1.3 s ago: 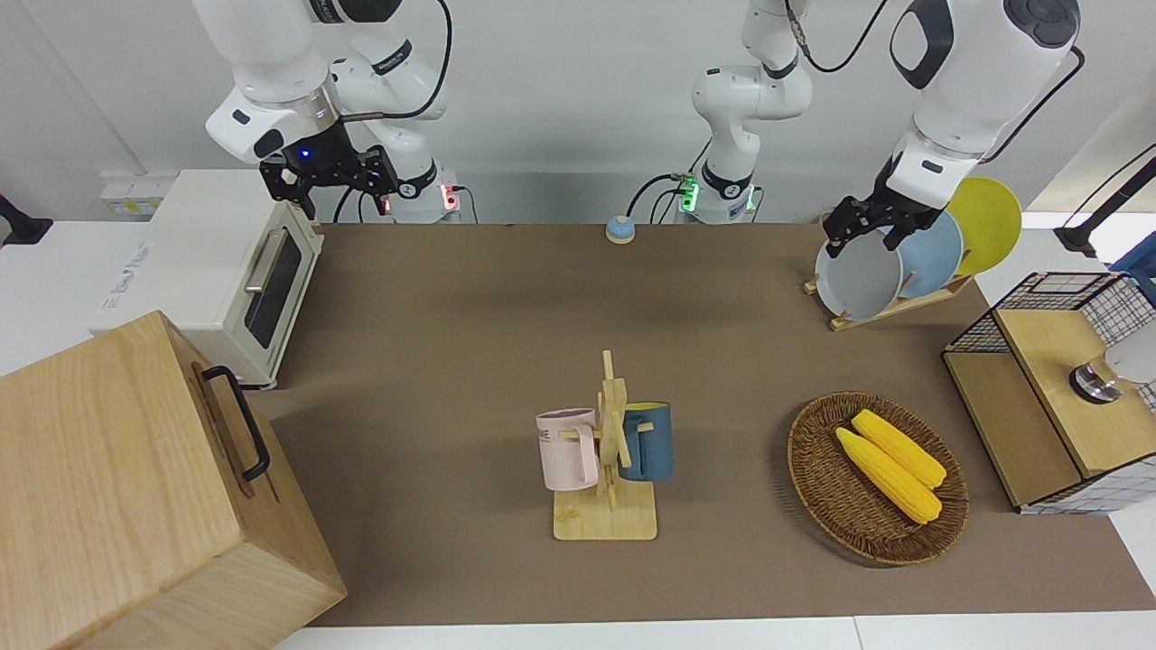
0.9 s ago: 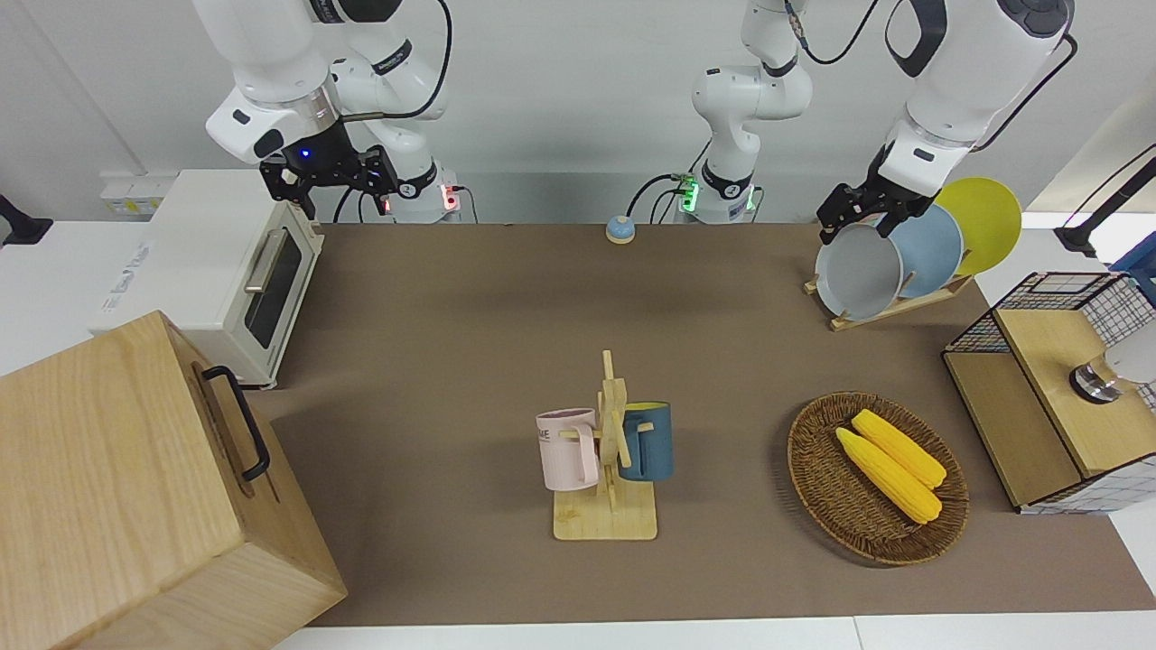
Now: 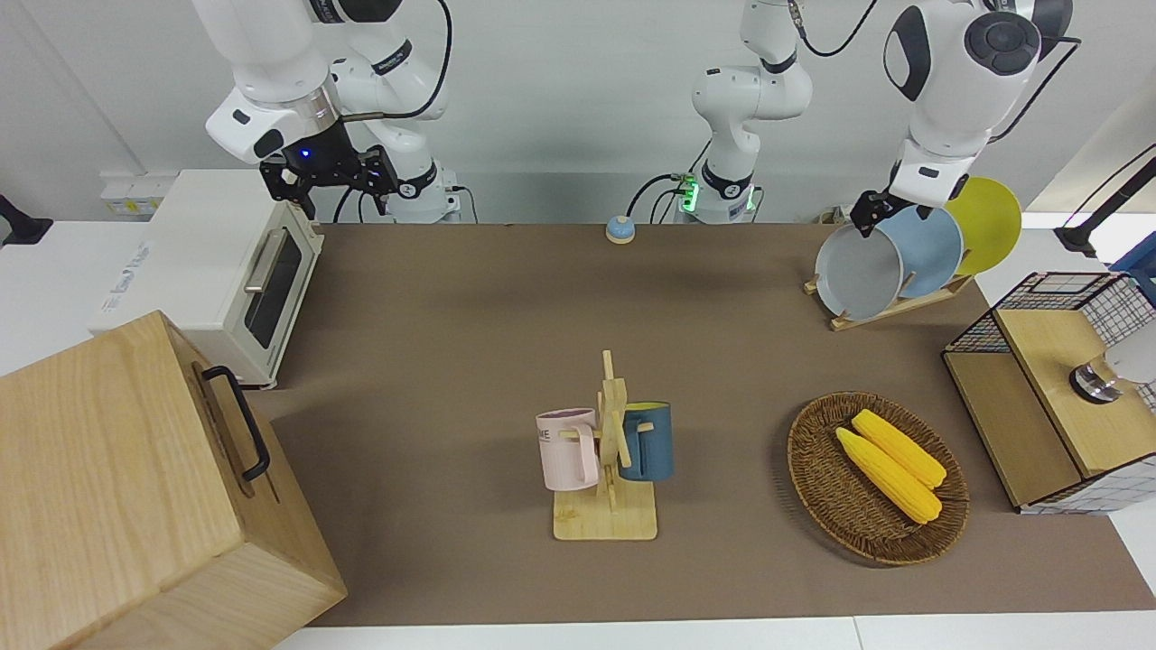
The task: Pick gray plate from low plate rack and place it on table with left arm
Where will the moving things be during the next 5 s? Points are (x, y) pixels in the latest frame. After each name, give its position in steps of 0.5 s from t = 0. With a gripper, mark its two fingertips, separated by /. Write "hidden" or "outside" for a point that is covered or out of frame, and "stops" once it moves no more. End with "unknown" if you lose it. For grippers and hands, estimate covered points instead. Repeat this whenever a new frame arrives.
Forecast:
gray plate: (858, 273) (858, 273) (858, 273) (858, 273) (858, 272) (858, 271) (870, 256) (857, 236) (800, 237) (740, 269) (710, 295)
right gripper: (865, 235)/(921, 217) (877, 245)/(919, 227) (860, 258)/(896, 243) (866, 260)/(885, 251) (872, 260)/(880, 255) (871, 260)/(877, 256) (884, 243)/(889, 239) (873, 222)/(878, 219) (819, 226)/(822, 223) (759, 260)/(761, 256) (727, 289)/(729, 283)

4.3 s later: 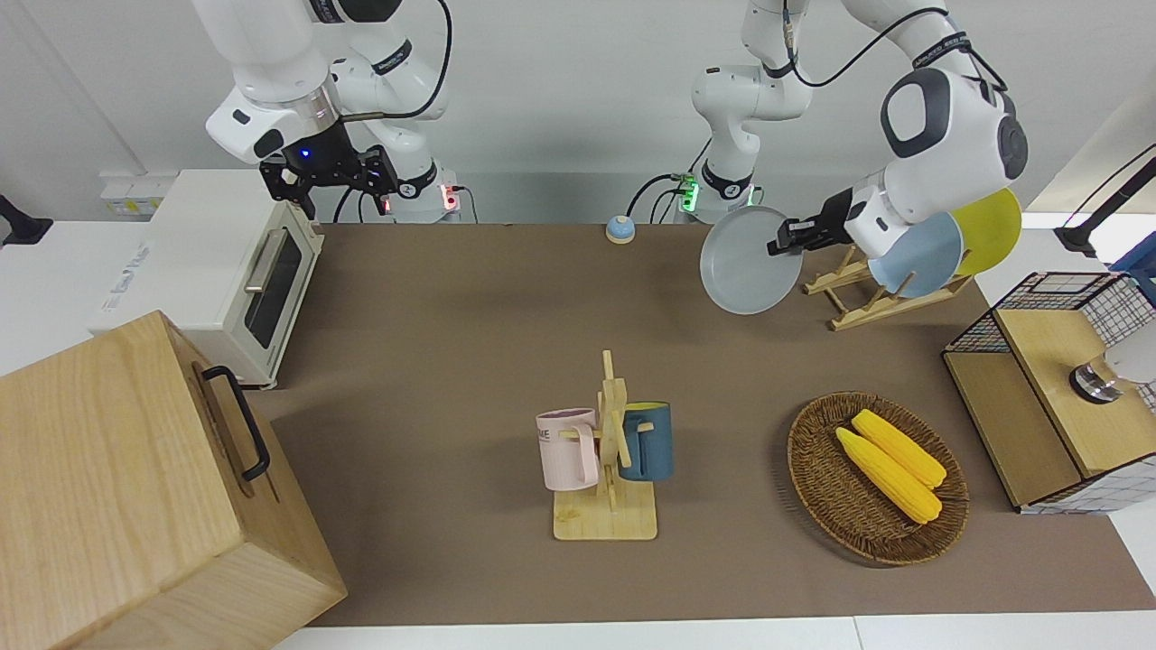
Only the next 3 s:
gray plate: (750, 260) (720, 286) (698, 306) (691, 319) (689, 329) stops
right gripper: (769, 251)/(771, 247) (738, 279)/(740, 274) (716, 299)/(718, 294) (712, 303)/(713, 296) (719, 302)/(722, 291) (746, 295)/(747, 280) (777, 285)/(773, 267)

